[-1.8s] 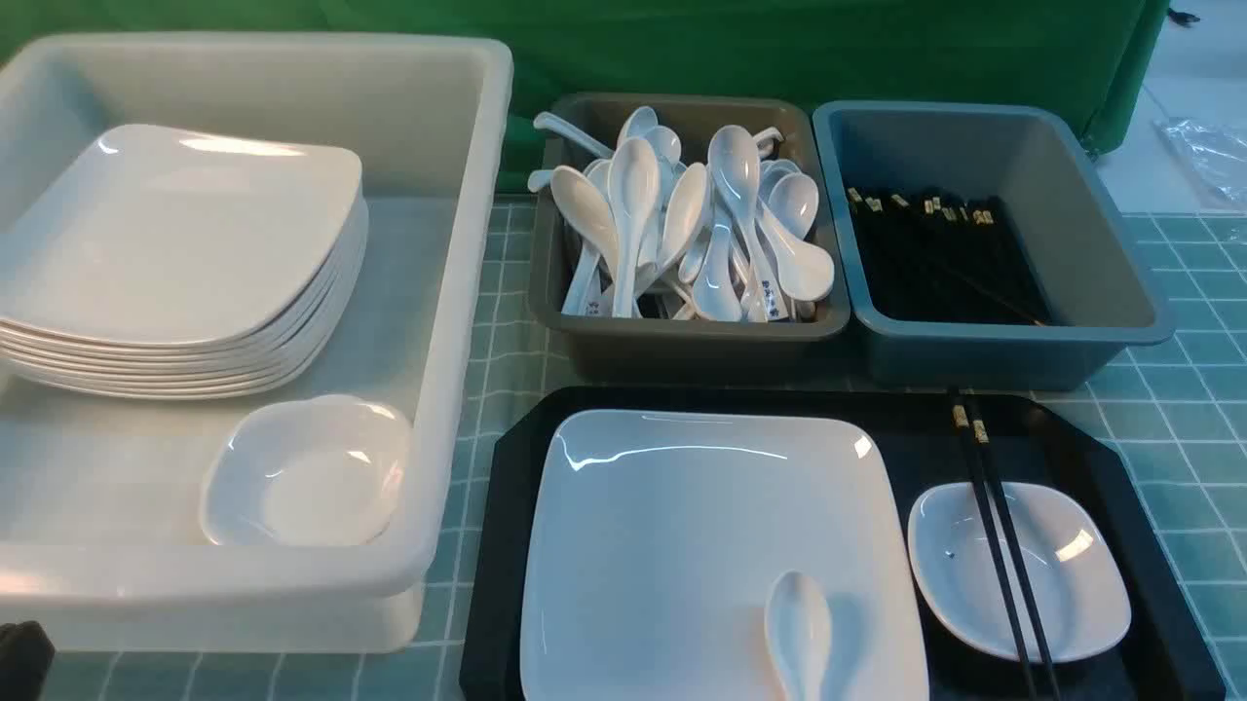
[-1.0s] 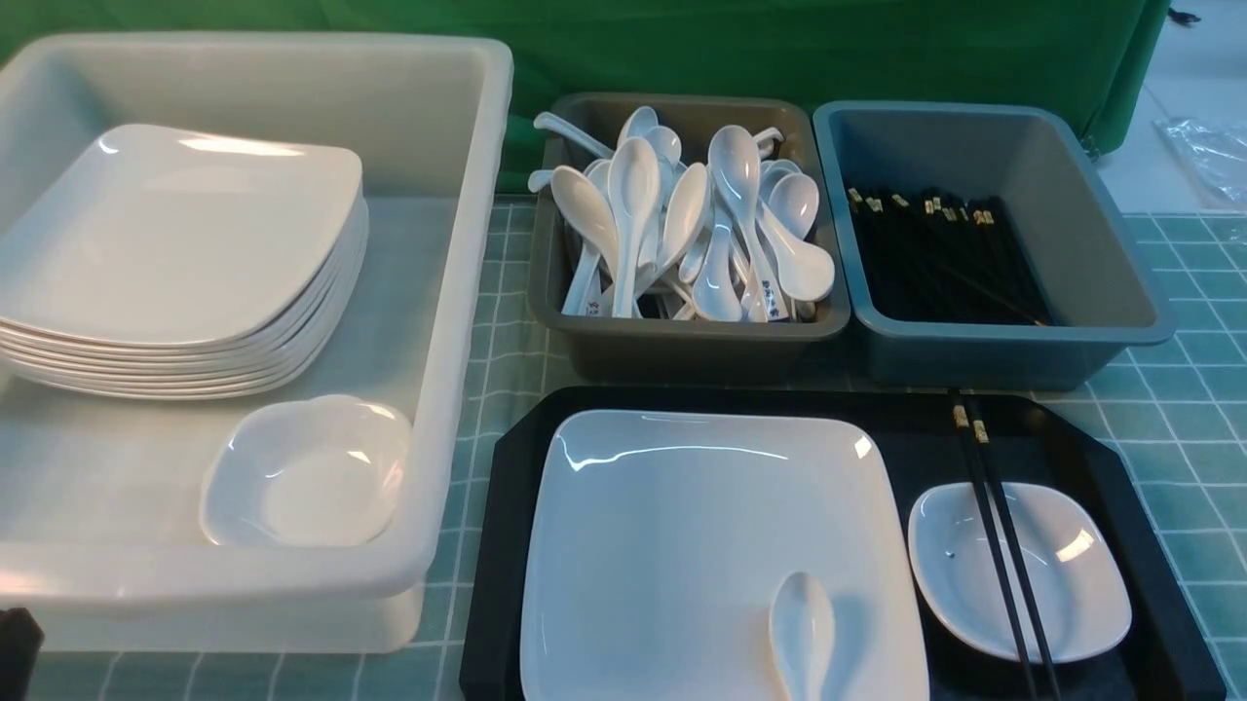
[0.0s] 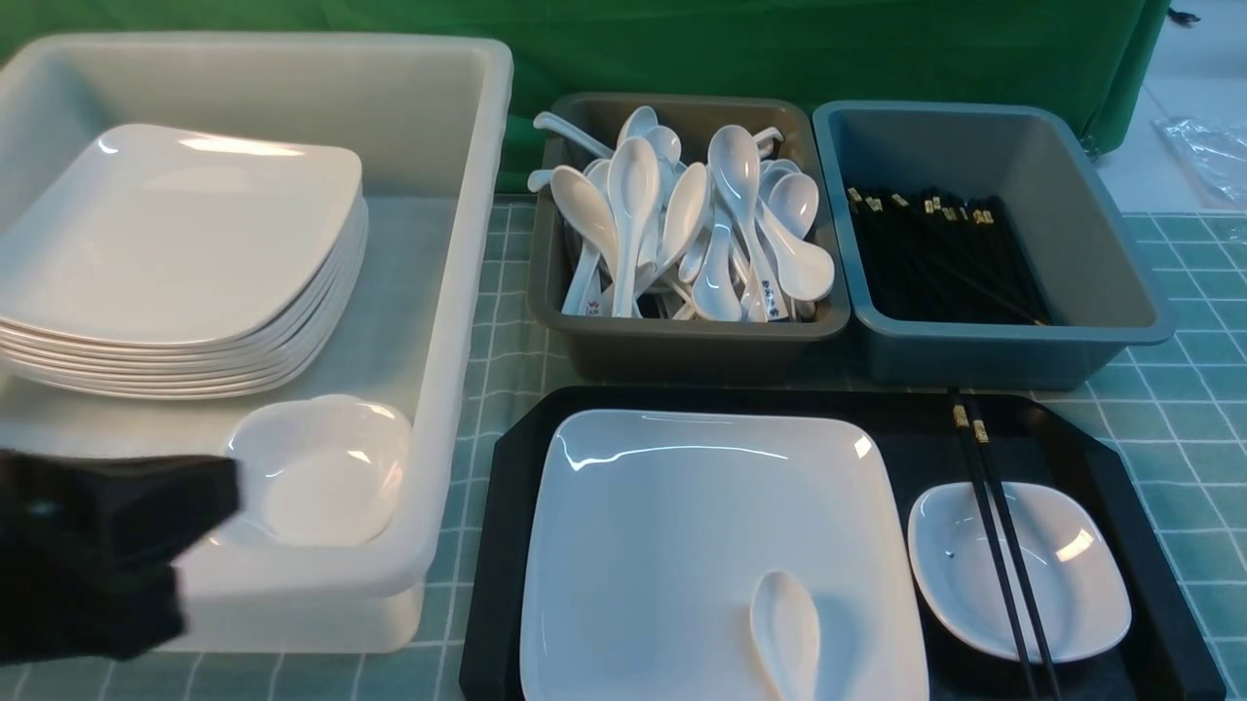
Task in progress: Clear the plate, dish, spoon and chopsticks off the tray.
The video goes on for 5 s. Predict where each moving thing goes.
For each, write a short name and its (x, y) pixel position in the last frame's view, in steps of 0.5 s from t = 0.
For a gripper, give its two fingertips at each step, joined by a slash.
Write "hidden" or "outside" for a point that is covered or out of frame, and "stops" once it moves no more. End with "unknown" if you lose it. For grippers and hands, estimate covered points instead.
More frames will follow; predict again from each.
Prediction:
pair of black chopsticks: (1007, 549) (1007, 549) (1007, 549) (1007, 549) (1009, 551) (1012, 523) (989, 334) (966, 144) (947, 249) stops
robot's left gripper: (222, 488)/(224, 489) (425, 461)/(427, 462) (428, 472)/(430, 473) (436, 523)/(438, 526) (413, 516)/(414, 518) (412, 512)/(414, 514) (373, 385)/(375, 387) (364, 364)/(366, 366) (357, 383)/(359, 385) (371, 417)/(373, 419) (374, 422)/(376, 424)
robot's right gripper: outside outside outside (1053, 517)/(1092, 508) (980, 564)/(1036, 557) (994, 581)/(1010, 577) (996, 318)/(1012, 315) (940, 132)/(968, 137) (1066, 177)/(1096, 169) (983, 621)/(1023, 556) (963, 669)/(989, 597)

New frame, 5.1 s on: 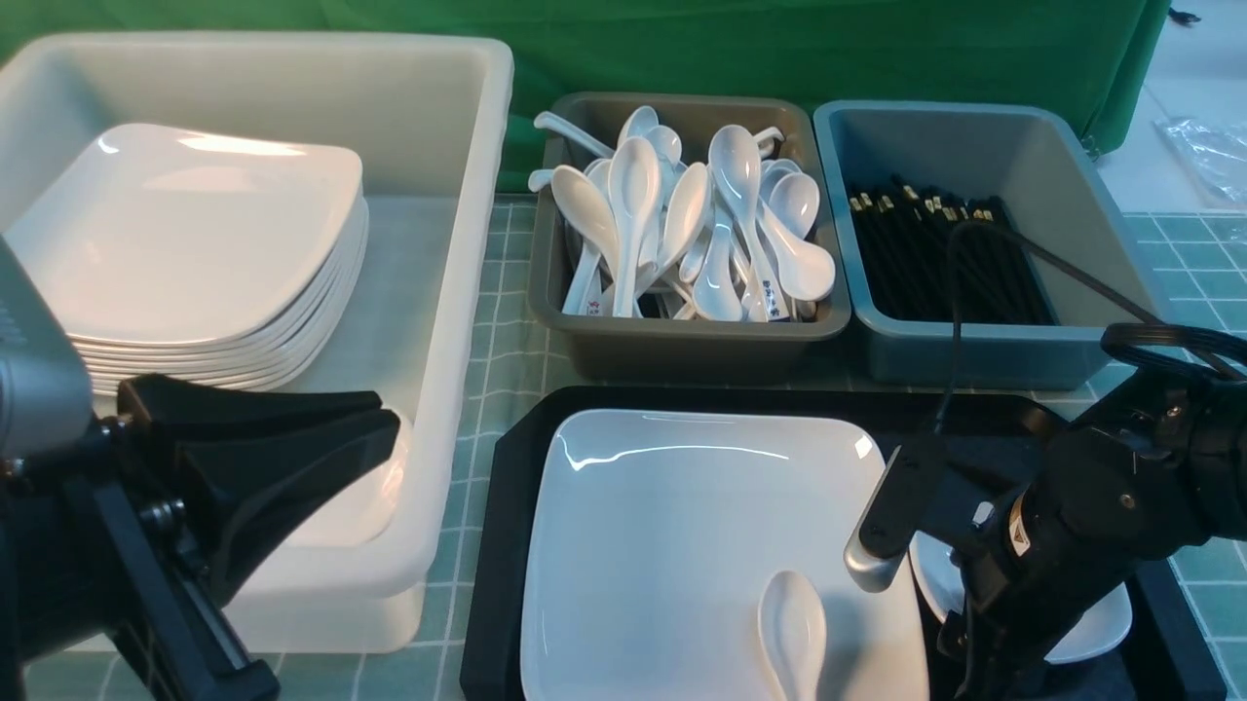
small white dish: (1019, 571) (1040, 553) (672, 243) (285, 403) (293, 457) (299, 461) stops
robot's left gripper: (374, 423)/(377, 425) (386, 464)/(388, 467) (109, 505)/(112, 507) outside outside outside (187, 610)/(190, 612) (678, 619)/(680, 620) (770, 699)/outside (750, 657)/(795, 685) (738, 648)/(782, 683)
robot's right gripper: (962, 668)/(989, 596) (995, 628)/(1004, 607) (611, 312)/(615, 298) (254, 447)/(251, 435) (280, 493)/(273, 466) (369, 499)/(363, 441) (809, 275)/(813, 272) outside outside outside outside

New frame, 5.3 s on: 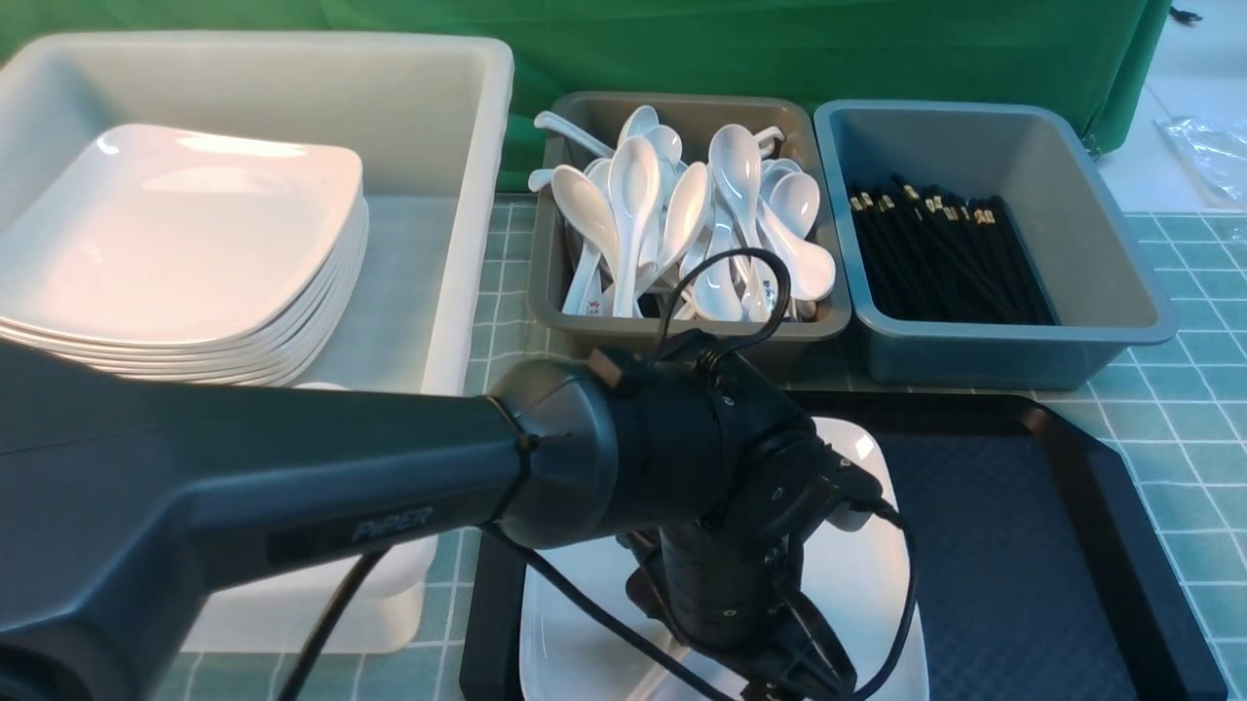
white soup spoon: (678, 670) (678, 670) hidden hidden hidden hidden (638, 225) stops
robot's left gripper: (699, 635)/(772, 699) (704, 606)/(775, 667) (620, 648)/outside (633, 667)/outside (754, 500)/(770, 514) (645, 162)/(662, 167) (580, 169)/(641, 187) (644, 529)/(646, 533) (576, 670)/outside (576, 679)/outside (590, 673)/outside

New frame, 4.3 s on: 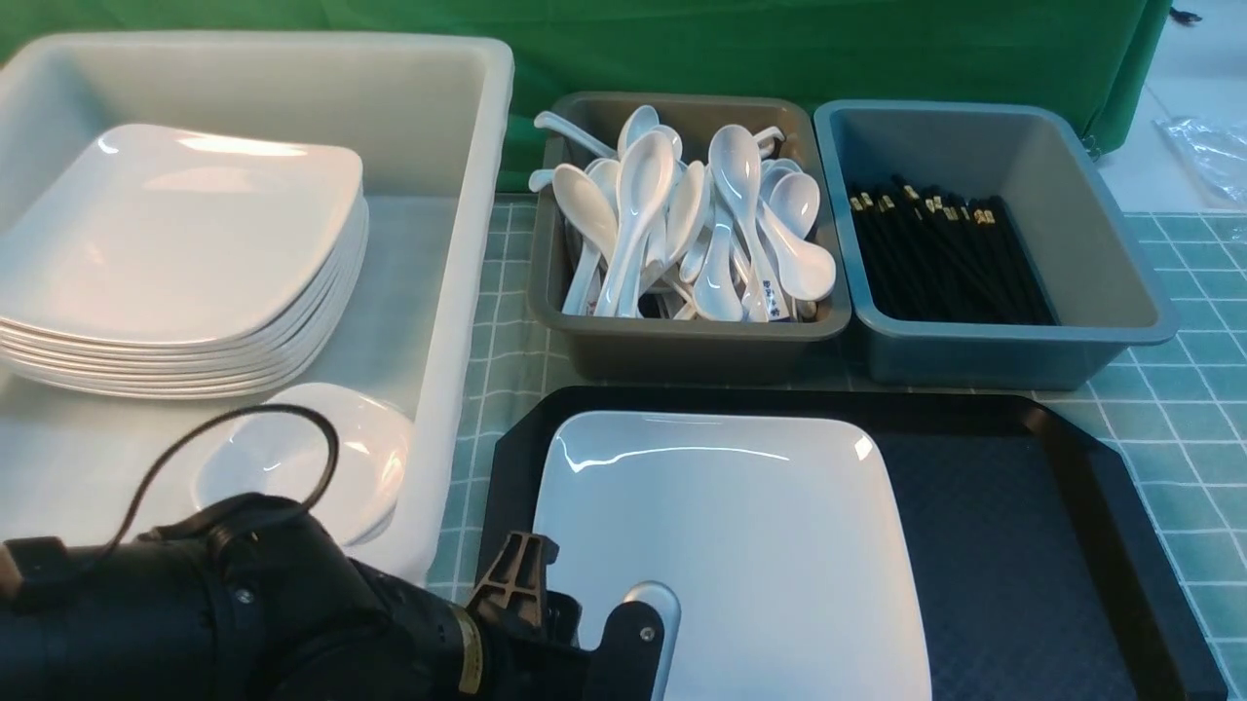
large white square plate: (723, 571) (728, 574) (733, 578) (669, 515) (500, 353) (331, 191) (174, 202) (179, 234) (181, 234) (171, 230) (171, 230)
robot's left gripper: (574, 669)/outside (592, 659)/outside (603, 689)/outside (663, 684)/(662, 691) (656, 530)/(656, 540) (266, 262)/(268, 270) (176, 264)/(178, 270) (220, 305)/(222, 308) (214, 284)/(246, 340) (269, 212)/(313, 239) (156, 300)/(159, 301)
robot's right gripper: outside outside outside outside outside (1207, 339)/(1211, 337) (1099, 299)/(1102, 297) (1102, 325)/(1105, 322) (1101, 383)/(1105, 380) (1098, 394)/(1101, 391) (1118, 438)/(1121, 435)

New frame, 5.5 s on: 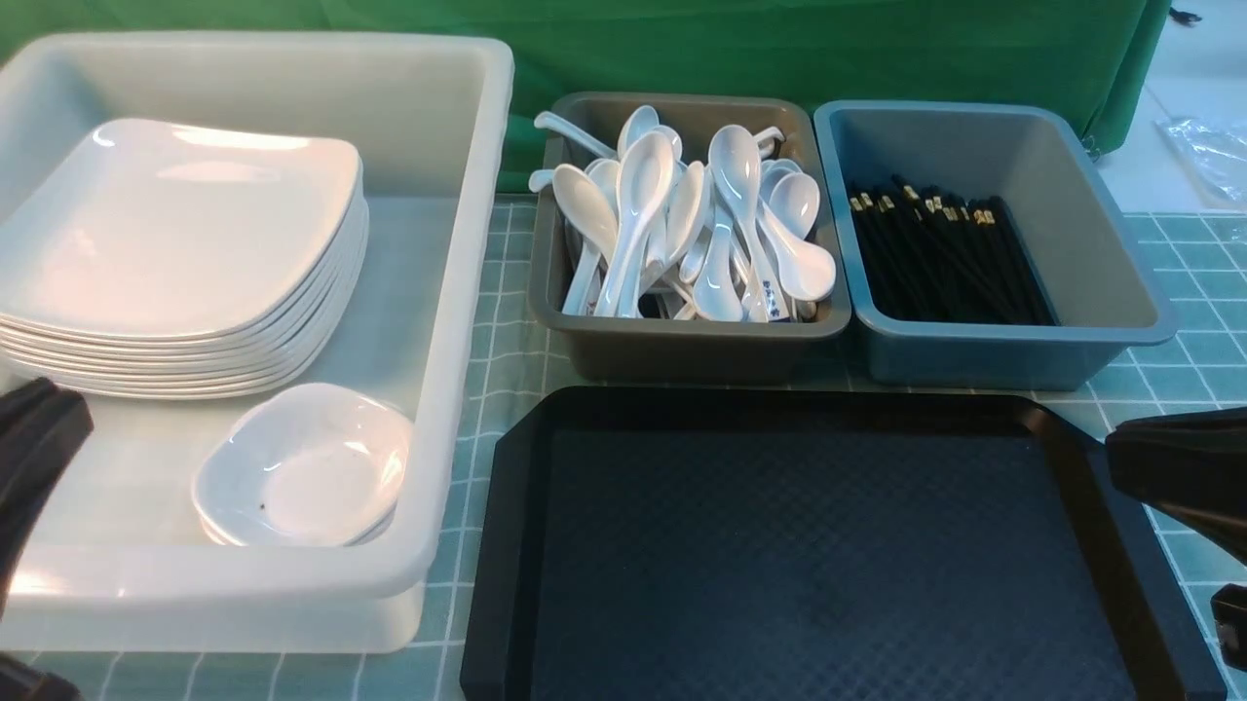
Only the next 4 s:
robot's left gripper: (59, 410)/(63, 411) (63, 417)/(66, 419) (64, 418)/(68, 420) (67, 424)/(71, 426) (70, 427)/(75, 430) outside/(3, 415) (28, 645)/(32, 645) stops
robot's right gripper: (1123, 455)/(1130, 450) (1244, 390)/outside outside outside outside outside stops

